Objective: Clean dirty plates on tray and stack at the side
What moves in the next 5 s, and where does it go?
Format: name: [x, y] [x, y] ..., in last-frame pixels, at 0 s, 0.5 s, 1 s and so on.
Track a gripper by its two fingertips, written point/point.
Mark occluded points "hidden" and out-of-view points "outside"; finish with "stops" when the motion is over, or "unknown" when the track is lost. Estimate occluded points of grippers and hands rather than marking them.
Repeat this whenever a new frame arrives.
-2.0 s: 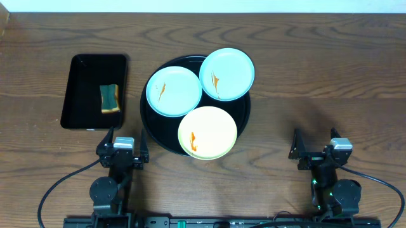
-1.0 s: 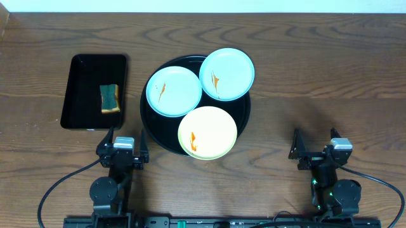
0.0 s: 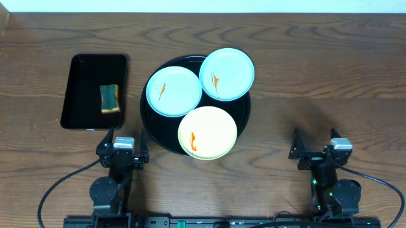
robot's left gripper: [114, 128]/[142, 131] [114, 128]/[142, 131] [114, 128]/[142, 131] [114, 128]/[142, 131] [114, 128]/[142, 131] [114, 128]/[142, 131] [115, 129]/[142, 130] [117, 130]/[144, 131] [114, 124]/[142, 123] [129, 126]/[155, 125] [116, 98]/[143, 92]
robot's right gripper: [296, 129]/[330, 129] [296, 129]/[330, 129] [297, 129]/[330, 129] [296, 129]/[330, 129] [298, 129]/[332, 129] [292, 131]/[325, 128] [287, 132]/[319, 128] [283, 117]/[314, 111] [269, 95]/[296, 90] [265, 89]/[290, 84] [251, 101]/[275, 95]

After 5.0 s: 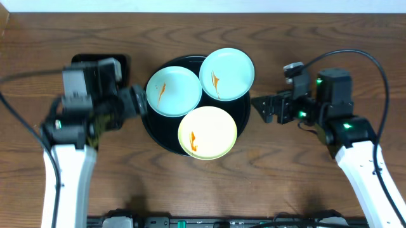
green and yellow sponge: hidden [110, 99] [110, 99] [110, 99] [110, 99] [110, 98] [110, 98] [108, 97] [97, 79] [99, 76] [112, 71]
robot's left gripper: [116, 98]/[143, 92] [83, 83]/[100, 77] [83, 80]/[105, 74] [94, 88]/[109, 86] [103, 96]/[114, 95] [102, 95]/[115, 94] [109, 97]/[110, 97] [106, 95]/[107, 95] [93, 79]/[94, 78] [93, 78]/[94, 77] [107, 68]/[108, 68]
robot's right gripper: [251, 101]/[275, 95] [230, 98]/[247, 95] [201, 82]/[220, 81] [197, 80]/[215, 78] [198, 79]/[216, 78] [196, 80]/[214, 79] [197, 82]/[214, 81] [197, 80]/[211, 79] [193, 95]/[203, 95] [194, 100]/[200, 100] [198, 101]/[198, 101]

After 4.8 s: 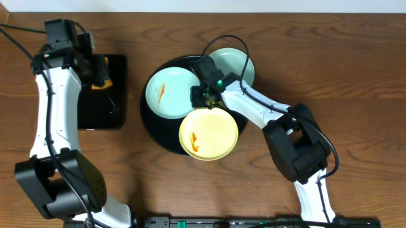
green and yellow sponge: [101, 73] [128, 68] [146, 91] [154, 104] [160, 107] [164, 102] [167, 101] [165, 104] [163, 107] [168, 103] [166, 103]
light blue plate: [173, 92] [172, 105] stops
yellow plate: [209, 134] [222, 135] [222, 135] [222, 135] [220, 136] [218, 137] [219, 136] [222, 134] [224, 133] [221, 135] [220, 136]
robot's left gripper: [98, 73]/[100, 73] [125, 69]/[126, 69] [147, 94]/[148, 94] [152, 107]/[154, 106] [165, 111]/[166, 110] [157, 99]/[158, 98] [169, 107]/[170, 107] [156, 101]/[157, 100] [163, 112]/[164, 111] [164, 103]/[164, 102] [163, 103]/[164, 102]

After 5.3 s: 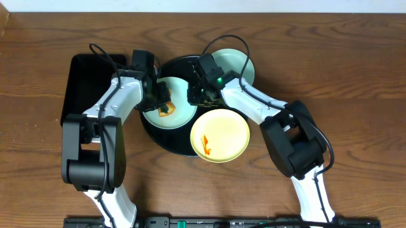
green and yellow sponge: [166, 103] [166, 103] [166, 103] [166, 103] [166, 103] [165, 101] [148, 92] [119, 81] [112, 84] stops
light blue plate: [169, 103] [169, 103] [169, 103] [169, 103] [169, 103] [166, 102] [163, 105] [170, 103] [184, 95] [187, 92] [183, 93]
robot's left gripper: [162, 103]/[163, 102] [162, 103]/[163, 102] [162, 103]/[163, 102] [162, 103]/[163, 102] [162, 103]/[163, 103] [163, 102]/[164, 102] [149, 87]/[150, 86] [107, 84]/[108, 83] stops
robot's right gripper: [188, 100]/[195, 101] [185, 100]/[196, 102] [180, 101]/[196, 103] [181, 101]/[195, 103] [186, 101]/[194, 103] [193, 102]/[193, 102] [188, 104]/[188, 104] [197, 104]/[197, 104] [211, 85]/[211, 85] [210, 83]/[210, 83] [204, 83]/[204, 83]

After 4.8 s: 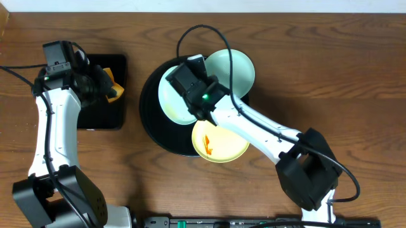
light blue plate: [182, 94] [185, 91] [186, 85] [180, 81] [176, 77] [175, 77] [174, 92] [179, 89] [226, 71] [263, 73] [288, 89]
robot's right gripper: [204, 84]/[204, 84] [205, 79]/[205, 79] [203, 72]/[203, 72] [198, 72]/[198, 72] [199, 71]/[199, 71] [197, 67]/[197, 67] [190, 84]/[190, 84] [207, 72]/[207, 72] [247, 61]/[247, 61] [318, 67]/[318, 67] [324, 91]/[324, 91]

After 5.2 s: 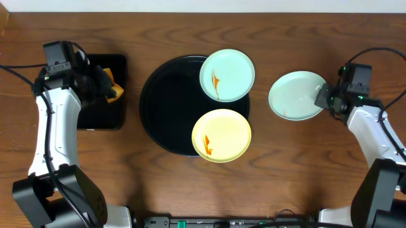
light blue plate: [227, 75] [227, 75] [227, 75] [227, 75] [227, 75] [227, 75] [227, 75] [227, 76] [227, 76] [223, 74] [219, 70]
yellow plate: [221, 136] [221, 136] [221, 136] [221, 136] [216, 134] [207, 131] [199, 127] [195, 125] [197, 125] [200, 125] [204, 125]
robot's right gripper: [327, 97]/[327, 97] [315, 102]/[329, 108] [295, 103]/[309, 109] [255, 134]/[271, 136] [253, 143]/[266, 144] [218, 138]/[230, 137] [214, 134]/[227, 134] [213, 132]/[225, 133] [221, 127]/[232, 129] [226, 121]/[240, 122] [226, 120]/[234, 120]

